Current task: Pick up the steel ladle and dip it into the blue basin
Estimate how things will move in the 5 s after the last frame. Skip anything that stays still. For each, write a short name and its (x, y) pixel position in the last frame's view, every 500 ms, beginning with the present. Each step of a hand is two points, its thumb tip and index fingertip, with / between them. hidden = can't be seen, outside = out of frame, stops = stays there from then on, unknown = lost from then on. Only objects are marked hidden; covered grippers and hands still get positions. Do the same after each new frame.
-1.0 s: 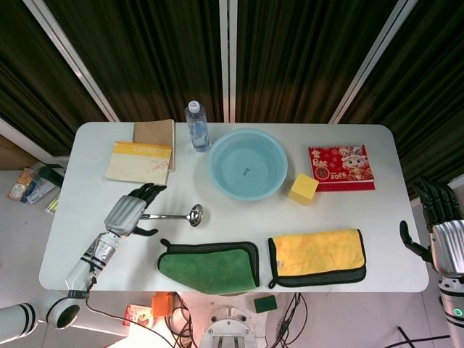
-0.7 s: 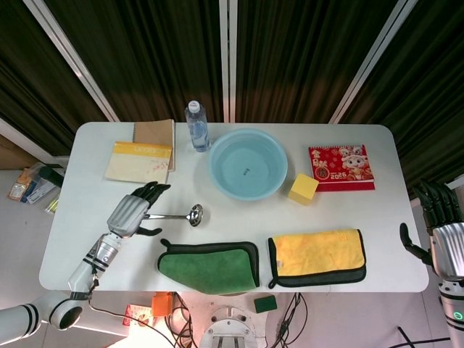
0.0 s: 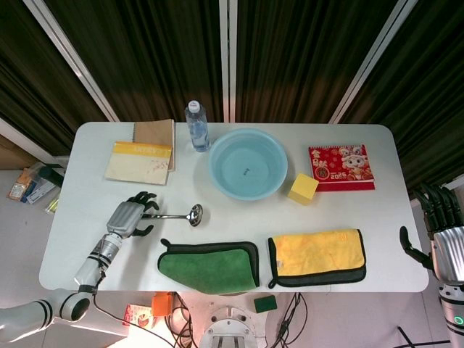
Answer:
steel ladle: (172, 216) (172, 216) (172, 216) (172, 216) (173, 216) (179, 214) (183, 212) (198, 206) (225, 194) (245, 175) (230, 159)
left robot hand: (153, 226)/(158, 209) (158, 223)/(162, 210) (157, 220)/(159, 212) (157, 217)/(158, 214) (157, 217)/(159, 213) (161, 214)/(162, 210) (165, 212)/(166, 208) (177, 204)/(179, 200) (204, 190)/(206, 185) (225, 171)/(227, 167) (213, 158)/(215, 153)
right robot hand: (403, 227)/(415, 191) (404, 227)/(415, 191) (407, 227)/(419, 190) (407, 226)/(417, 191) (407, 226)/(417, 191) (407, 227)/(417, 191) (409, 227)/(420, 191) (414, 228)/(426, 191) (421, 228)/(436, 191) (428, 228)/(445, 190) (429, 227)/(446, 189)

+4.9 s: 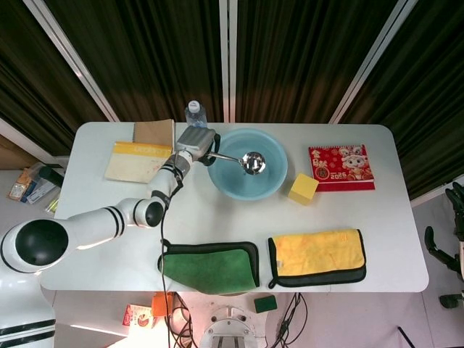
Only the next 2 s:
steel ladle: (231, 159) (223, 162) (221, 164) (223, 164) (226, 165)
left robot hand: (215, 157)/(216, 153) (207, 160)/(209, 156) (205, 163)/(207, 158) (208, 162)/(209, 157) (211, 162)/(212, 157)

